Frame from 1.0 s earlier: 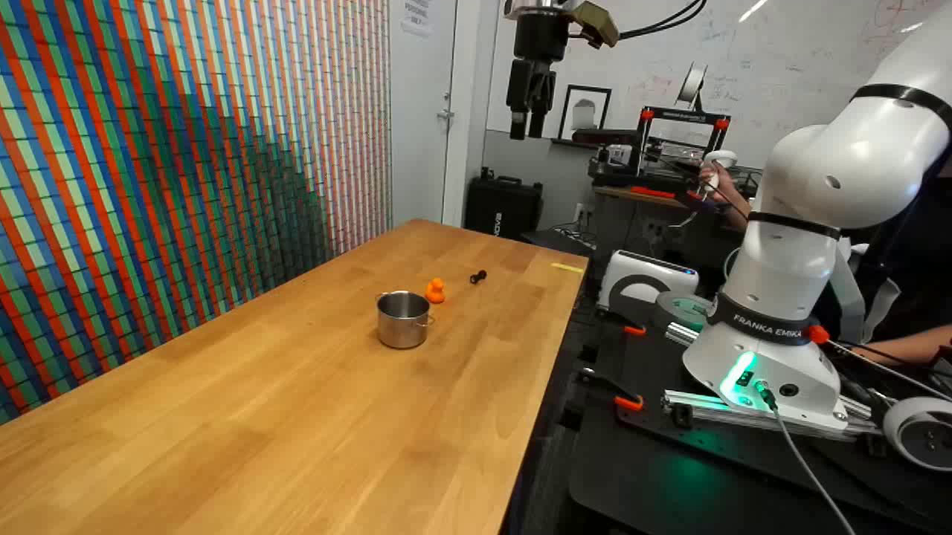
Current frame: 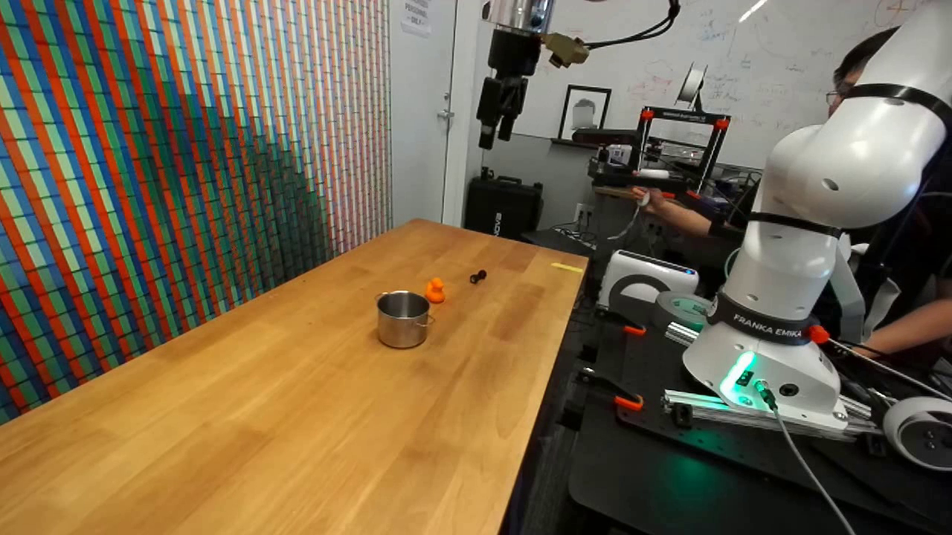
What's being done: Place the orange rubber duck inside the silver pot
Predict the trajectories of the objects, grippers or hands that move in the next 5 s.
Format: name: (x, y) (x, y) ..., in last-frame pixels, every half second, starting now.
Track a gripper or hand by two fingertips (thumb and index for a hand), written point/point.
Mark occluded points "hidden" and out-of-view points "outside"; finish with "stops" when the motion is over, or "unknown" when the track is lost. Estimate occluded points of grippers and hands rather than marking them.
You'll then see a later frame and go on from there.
orange rubber duck: (434, 291) (434, 291) (434, 291) (434, 291) (435, 291) (438, 290) (436, 288) (416, 263) (397, 251) (400, 292) (407, 320)
operator's hand: (649, 192)/(634, 190) (617, 210)/(604, 216) (606, 226)/(594, 231) (601, 232)/(590, 240) (602, 239)/(591, 247) (602, 239)/(591, 247) (615, 219)/(602, 225) (627, 206)/(613, 213) (626, 214)/(612, 221) (618, 214)/(604, 222) (626, 196)/(611, 205)
gripper: (503, 139)/(486, 148) (470, 195)/(449, 211) (463, 242)/(439, 259) (458, 263)/(430, 279) (452, 278)/(421, 292) (449, 286)/(427, 295) (442, 290)/(428, 295) (418, 265)/(403, 267) (398, 252)/(381, 252) (400, 276)/(381, 279) (411, 264)/(373, 269)

